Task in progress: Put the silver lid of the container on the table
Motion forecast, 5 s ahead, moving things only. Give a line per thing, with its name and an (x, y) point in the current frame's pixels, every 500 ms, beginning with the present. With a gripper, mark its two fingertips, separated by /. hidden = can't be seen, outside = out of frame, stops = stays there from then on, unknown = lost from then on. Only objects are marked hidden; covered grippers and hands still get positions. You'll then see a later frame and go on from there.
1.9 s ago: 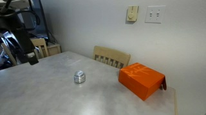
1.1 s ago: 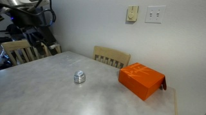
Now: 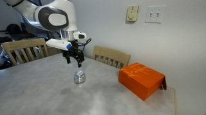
silver lid: (79, 73) (79, 73) (79, 73) (79, 73) (79, 73) (79, 74) (76, 75) (72, 76) stops
silver candle container: (80, 78) (80, 78) (80, 78) (80, 78) (80, 78) (79, 78) (76, 79) (73, 80) stops
gripper: (80, 66)/(70, 63) (81, 70)/(71, 66) (80, 70)/(71, 66) (80, 73)/(71, 69) (83, 76)/(73, 72) (86, 75)/(76, 71) (82, 75)/(77, 73) (80, 75)/(78, 74) (80, 74)/(75, 72) (76, 77)/(70, 73) (73, 79)/(68, 75)

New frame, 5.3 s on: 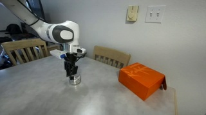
silver lid: (74, 75) (75, 75) (76, 75) (76, 75) (76, 75) (76, 75) (75, 75) (75, 74) (73, 71) (69, 70) (66, 70)
gripper: (72, 79)/(68, 76) (71, 80)/(68, 78) (73, 80)/(68, 76) (78, 77)/(70, 73) (79, 75)/(70, 72) (79, 76)/(70, 73) (78, 77)/(71, 75) (78, 76)/(71, 74) (76, 72)/(70, 71) (72, 71)/(64, 70) (70, 71)/(62, 70)

